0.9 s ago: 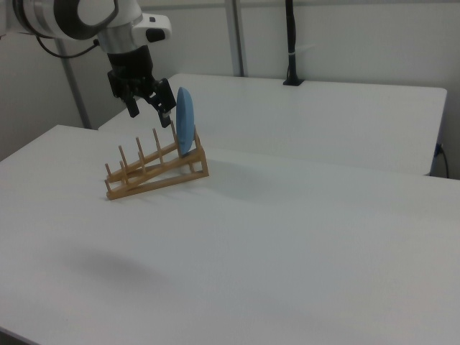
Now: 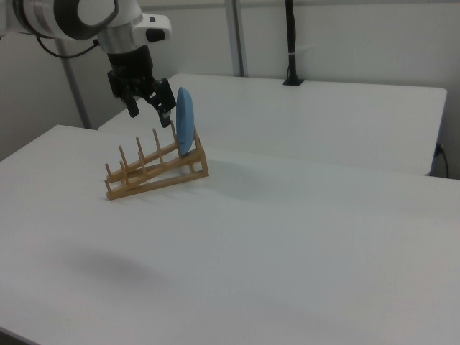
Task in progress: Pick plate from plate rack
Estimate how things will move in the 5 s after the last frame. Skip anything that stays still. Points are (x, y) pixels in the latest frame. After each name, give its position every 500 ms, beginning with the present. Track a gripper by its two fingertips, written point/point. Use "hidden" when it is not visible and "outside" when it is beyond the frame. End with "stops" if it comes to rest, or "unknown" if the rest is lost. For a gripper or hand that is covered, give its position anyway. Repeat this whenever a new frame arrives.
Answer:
blue plate: (185, 121) (185, 121) (185, 121) (185, 121) (185, 121) (185, 121) (185, 116) (185, 109) (182, 108) (172, 120) (162, 132)
gripper: (167, 125)/(137, 116) (167, 125)/(137, 117) (175, 120)/(140, 117) (202, 95)/(168, 95) (196, 92)/(168, 91) (199, 105)/(176, 103) (198, 110)/(178, 108) (193, 107)/(187, 106) (194, 105)/(192, 105) (198, 81)/(197, 81) (199, 108)/(197, 107)

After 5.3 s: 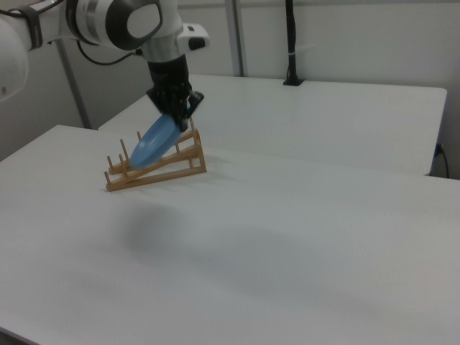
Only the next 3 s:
blue plate: (156, 139) (150, 194) (149, 228) (156, 238) (162, 248) stops
gripper: (186, 129)/(183, 129) (173, 193)/(170, 192) (189, 233)/(186, 232) (196, 247)/(193, 246) (215, 242)/(187, 231) (191, 168)/(161, 152) (134, 137)/(110, 119)

